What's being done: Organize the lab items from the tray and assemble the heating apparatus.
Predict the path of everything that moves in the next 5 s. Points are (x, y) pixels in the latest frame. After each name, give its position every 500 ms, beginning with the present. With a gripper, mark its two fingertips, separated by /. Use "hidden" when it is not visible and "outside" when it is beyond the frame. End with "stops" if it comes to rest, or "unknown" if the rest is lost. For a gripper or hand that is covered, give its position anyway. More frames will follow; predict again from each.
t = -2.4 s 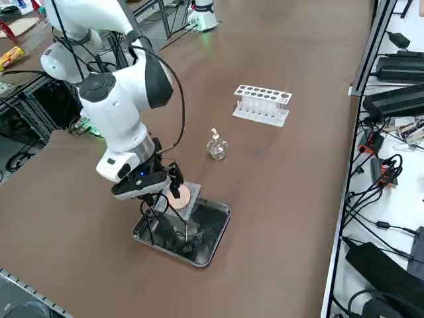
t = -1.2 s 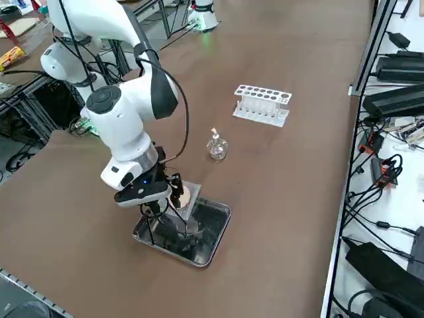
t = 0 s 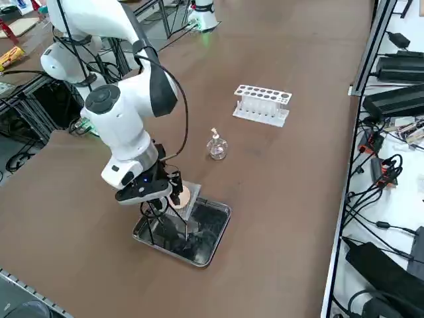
black metal tripod stand: (160, 216) (160, 216) (160, 216) (160, 216) (160, 216) (162, 214) (166, 209) (170, 204) (189, 167) (203, 139) (212, 123)
gripper: (160, 207)/(177, 203) (161, 207)/(176, 203) (162, 207)/(176, 203) (163, 207)/(176, 204) (164, 207)/(175, 204) (167, 206)/(172, 205) (169, 205)/(172, 205) (183, 192)/(186, 191) (194, 155)/(196, 154) (223, 115)/(225, 113) (229, 98)/(231, 97)

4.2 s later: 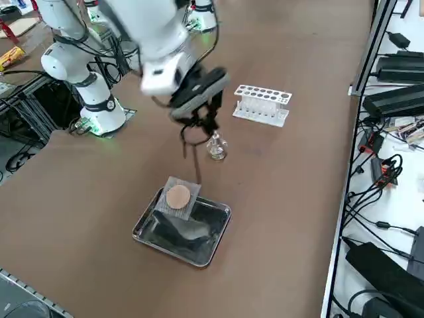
black metal tripod stand: (199, 148) (207, 131) (216, 115) (214, 123) (211, 129) (209, 135) (207, 138) (209, 139) (215, 138) stops
gripper: (210, 132)/(212, 131) (229, 104)/(231, 102) (225, 100)/(226, 98) (219, 109)/(220, 108) (218, 115)/(219, 113) (215, 120)/(217, 119) (214, 125)/(215, 123) (214, 127)/(215, 125) (214, 128)/(221, 120) (216, 126)/(229, 108) (213, 123)/(226, 104)

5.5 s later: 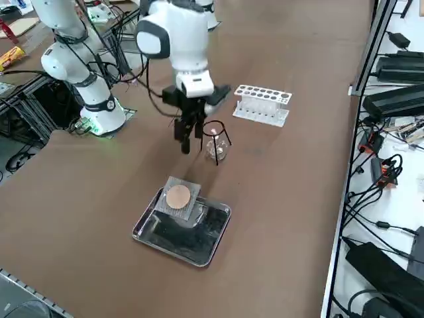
wire gauze with beige centre: (178, 197) (178, 197) (178, 197) (178, 198) (178, 198) (178, 199) (178, 200) (180, 201) (182, 202) (185, 202) (190, 199)
gripper: (187, 152)/(200, 137) (184, 176)/(197, 161) (184, 184)/(195, 169) (182, 188)/(192, 175) (183, 190)/(191, 179) (183, 193)/(189, 182) (183, 194)/(189, 184) (186, 193)/(189, 187) (188, 192)/(190, 189) (192, 190)/(194, 188) (193, 188)/(194, 188)

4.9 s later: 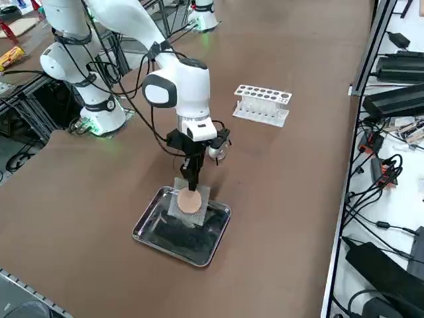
wire gauze with beige centre: (189, 201) (195, 195) (201, 190) (209, 167) (218, 126) (228, 86) (225, 96) (223, 106) (222, 109) (220, 113) (218, 117)
gripper: (194, 188)/(194, 187) (192, 192)/(192, 192) (194, 190)/(194, 190) (215, 148)/(215, 147) (223, 97)/(223, 97) (233, 71)/(233, 72) (230, 83)/(230, 84) (226, 96)/(226, 96) (226, 98)/(226, 99) (225, 100)/(225, 101) (222, 105)/(222, 107)

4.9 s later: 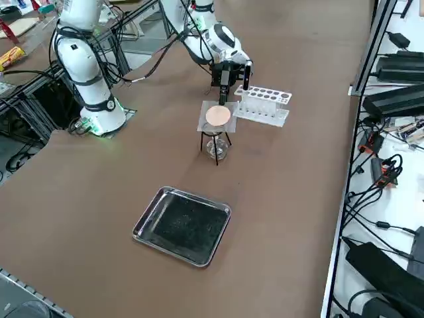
wire gauze with beige centre: (218, 117) (217, 120) (217, 122) stops
gripper: (222, 104)/(222, 106) (220, 108)/(220, 109) (220, 111)/(220, 112) (220, 112)/(220, 115) (220, 107)/(220, 117) (221, 100)/(221, 118) (219, 94)/(219, 109) (214, 68)/(215, 81) (212, 33)/(213, 45) (207, 40)/(211, 42) (207, 60)/(213, 49)

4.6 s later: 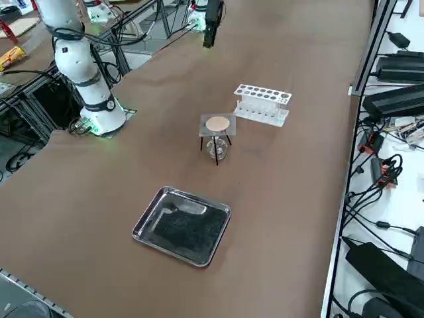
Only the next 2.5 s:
gripper: (207, 47)/(211, 45) (206, 59)/(214, 47) (209, 50)/(219, 36) (198, 41)/(209, 25) (186, 39)/(198, 23) (184, 38)/(197, 22)

